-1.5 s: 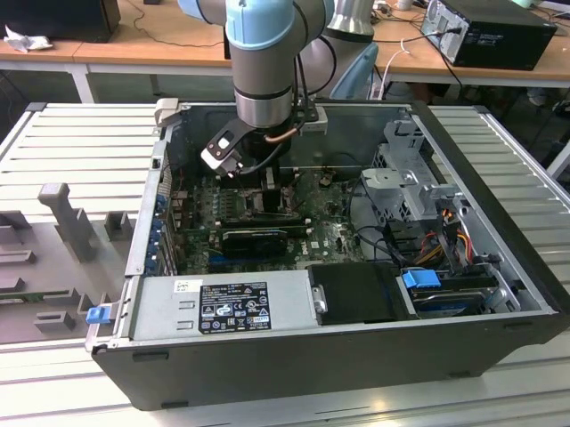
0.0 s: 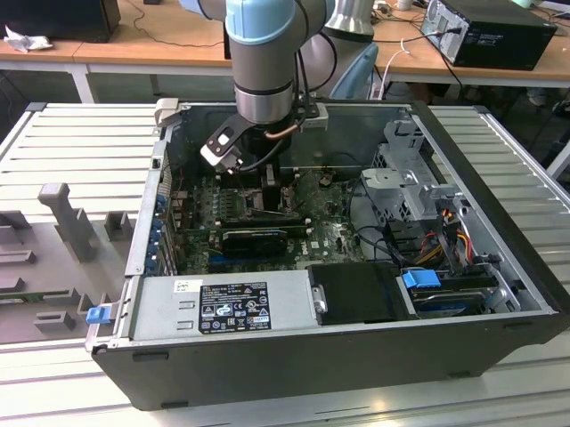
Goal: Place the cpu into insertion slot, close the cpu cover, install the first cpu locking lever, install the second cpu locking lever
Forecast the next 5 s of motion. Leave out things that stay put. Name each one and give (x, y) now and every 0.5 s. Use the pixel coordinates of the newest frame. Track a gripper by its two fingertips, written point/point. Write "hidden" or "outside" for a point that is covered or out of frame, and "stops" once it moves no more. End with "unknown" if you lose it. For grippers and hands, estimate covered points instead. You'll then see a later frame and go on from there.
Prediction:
gripper: (271, 214)/(268, 193) (271, 211)/(268, 190) (271, 206)/(269, 195) (270, 200)/(270, 199) (270, 199)/(270, 198) (270, 197)/(270, 197) (270, 195)/(270, 195) (271, 194)/(271, 193) (273, 193)/(273, 193) (273, 190)/(273, 190) (274, 188)/(274, 188)

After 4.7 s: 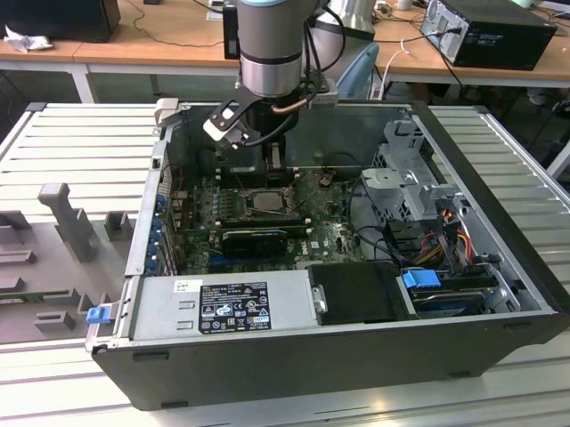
gripper: (273, 188)/(273, 188) (276, 188)/(276, 188) (281, 186)/(281, 186) (287, 183)/(287, 183) (289, 176)/(289, 176) (295, 174)/(295, 174) (302, 172)/(302, 172) (305, 171)/(305, 171) (311, 171)/(311, 170) (316, 171)/(316, 170) (322, 172)/(322, 172)

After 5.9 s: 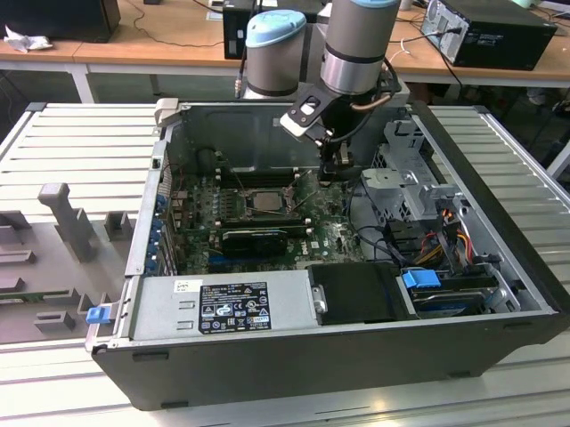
gripper: (325, 181)/(324, 181) (322, 182)/(322, 182) (321, 182)/(321, 182) (319, 182)/(319, 182) (318, 182)/(318, 182) (317, 182)/(317, 182) (317, 182)/(317, 182) stops

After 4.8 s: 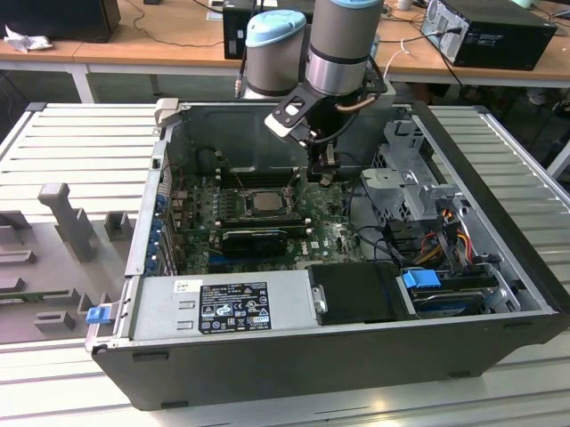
metal CPU socket cover: (295, 187) (294, 186) (293, 186) (292, 186) (291, 186) (290, 186) (289, 185) (286, 186) (279, 191) (273, 196) (267, 201)
gripper: (313, 182)/(313, 182) (312, 182)/(312, 182) (310, 182)/(310, 182) (308, 183)/(308, 182) (306, 183)/(306, 182) (305, 183)/(305, 182) (302, 183)/(302, 183) (297, 183)/(297, 183) (295, 183)/(295, 183) (290, 184)/(290, 184) (285, 186)/(285, 185)

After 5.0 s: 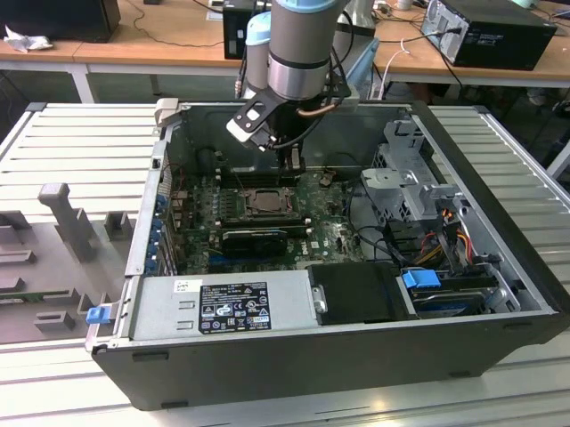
gripper: (285, 186)/(285, 185) (276, 189)/(276, 188) (270, 190)/(270, 190) (267, 190)/(267, 190) (263, 190)/(263, 190) (262, 189)/(262, 188) (262, 187)/(262, 187) (262, 184)/(262, 183) (262, 176)/(262, 175) (263, 170)/(263, 170) (263, 162)/(263, 162)

